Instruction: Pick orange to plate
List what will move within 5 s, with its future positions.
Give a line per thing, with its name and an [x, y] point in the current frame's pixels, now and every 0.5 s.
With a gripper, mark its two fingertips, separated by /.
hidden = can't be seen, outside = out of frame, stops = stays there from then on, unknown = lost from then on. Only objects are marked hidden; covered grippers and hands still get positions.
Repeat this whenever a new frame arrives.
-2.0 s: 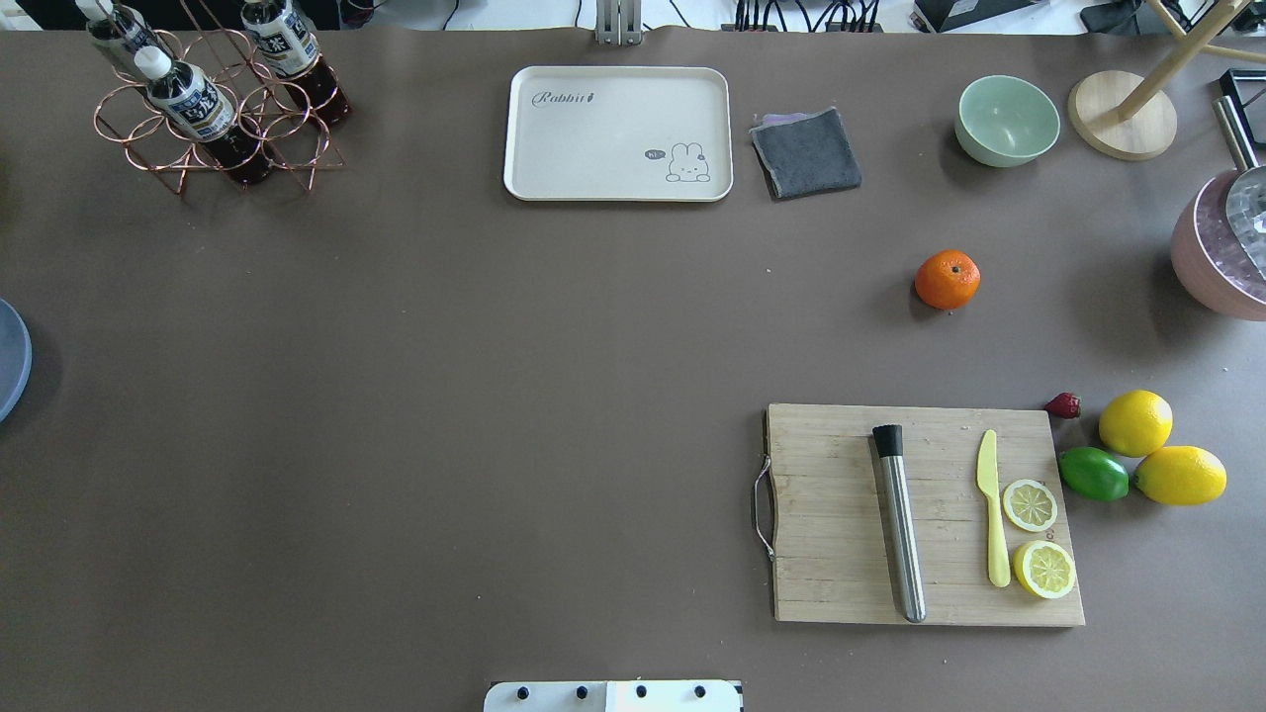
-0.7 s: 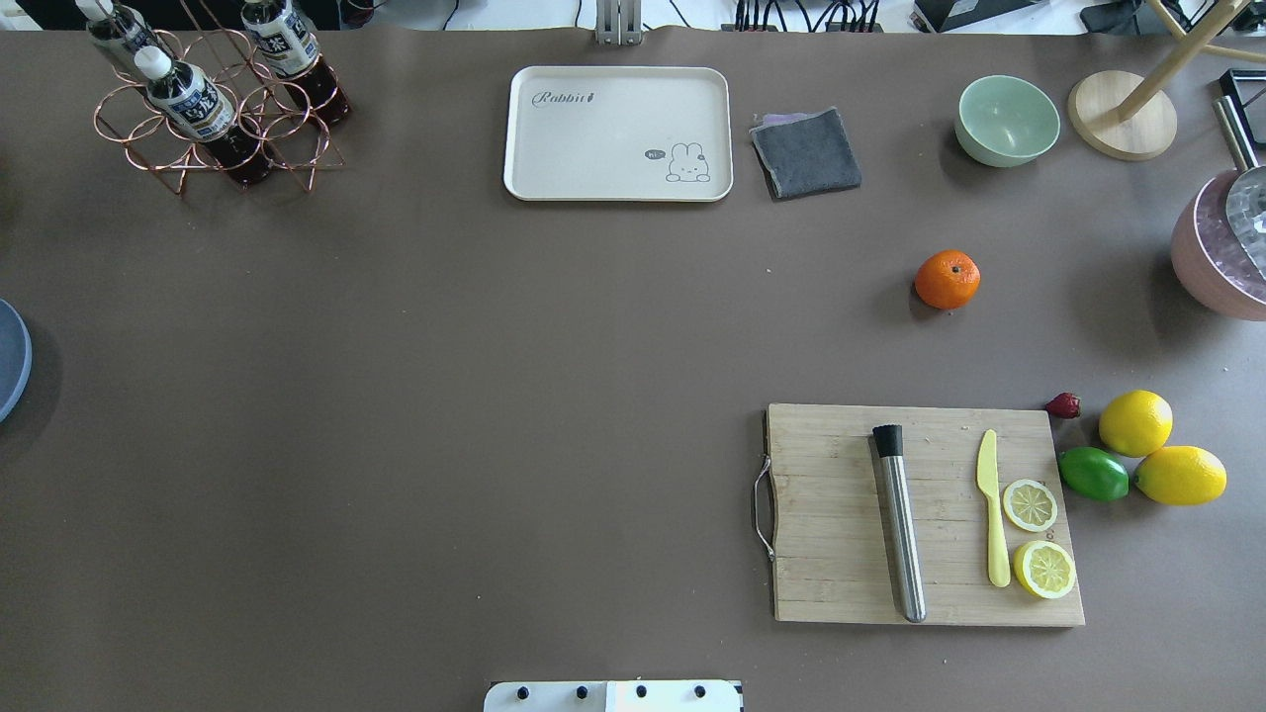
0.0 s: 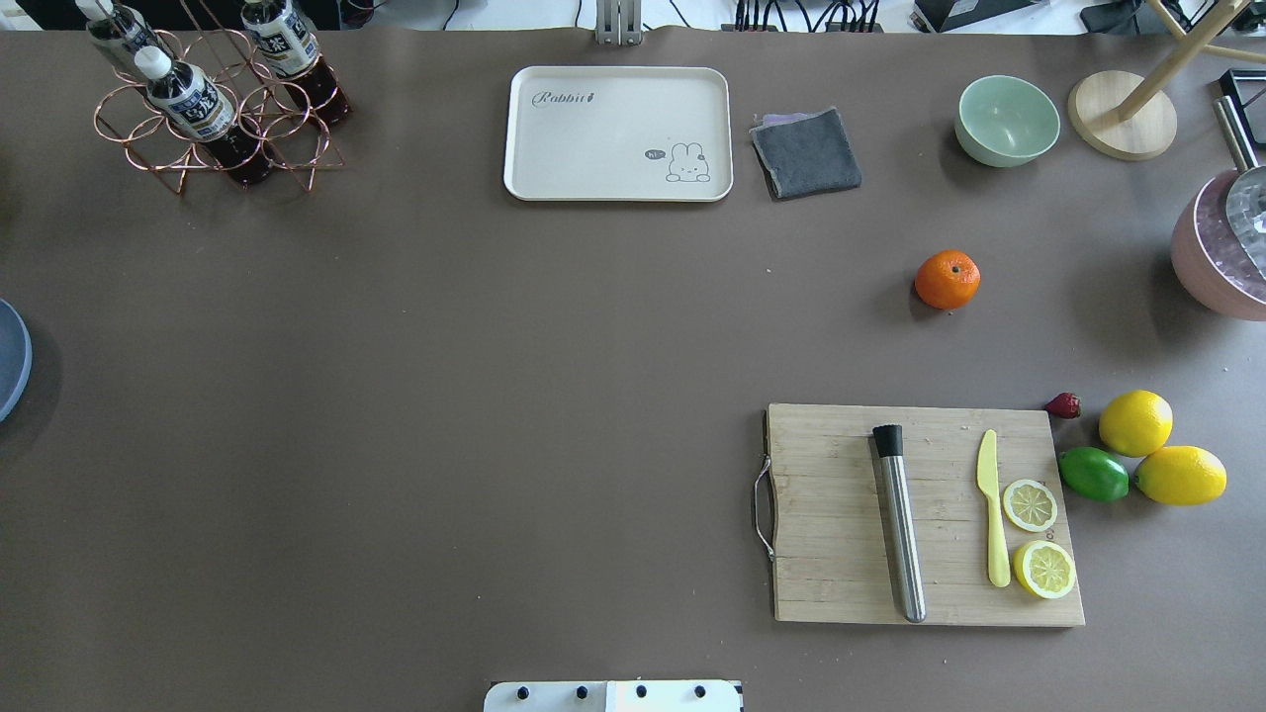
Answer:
blue plate: [0, 362] [0, 350] [28, 318] [166, 261] [364, 281] [501, 320] [553, 347] [605, 374] [630, 388] [635, 391] [639, 394]
orange: [947, 279] [947, 279] [947, 279] [947, 279] [947, 279] [947, 279] [947, 279] [947, 279] [919, 277] [869, 275] [809, 289]
robot's left gripper: outside outside outside [47, 266]/[49, 265] [276, 290]/[279, 289] [446, 355]/[449, 354] [510, 390]/[513, 389] [535, 409]/[538, 408] [552, 418]/[555, 417] [524, 403]/[573, 384] [429, 355]/[494, 325]
robot's right gripper: outside outside outside [1167, 206]/[1239, 201] [991, 204]/[1065, 195] [937, 212]/[1003, 200] [915, 240]/[979, 227] [922, 268]/[986, 253] [930, 282]/[991, 267] [897, 266]/[946, 258] [750, 284]/[805, 287]

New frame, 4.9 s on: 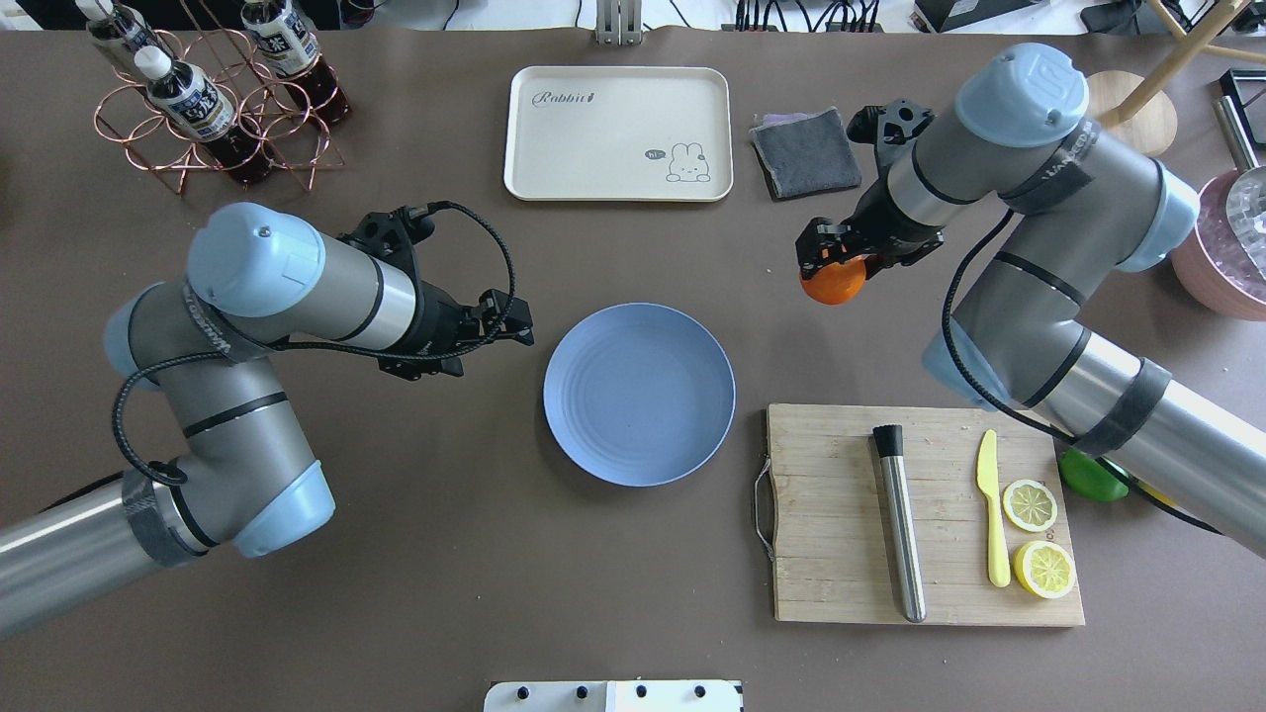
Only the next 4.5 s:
orange: [833, 273] [749, 331] [665, 389] [641, 405] stops
robot's left gripper: [463, 368]/[528, 340] [332, 335]/[397, 310] [295, 326]/[360, 303] [298, 326]/[363, 303] [286, 315]/[352, 292] [160, 254]/[233, 248] outside outside outside outside
robot's right gripper: [801, 272]/[854, 271] [644, 346]/[702, 352] [615, 399]/[672, 403] [610, 403]/[677, 407] [645, 354]/[721, 361] [933, 249]/[1005, 248] [1264, 265]/outside outside outside outside

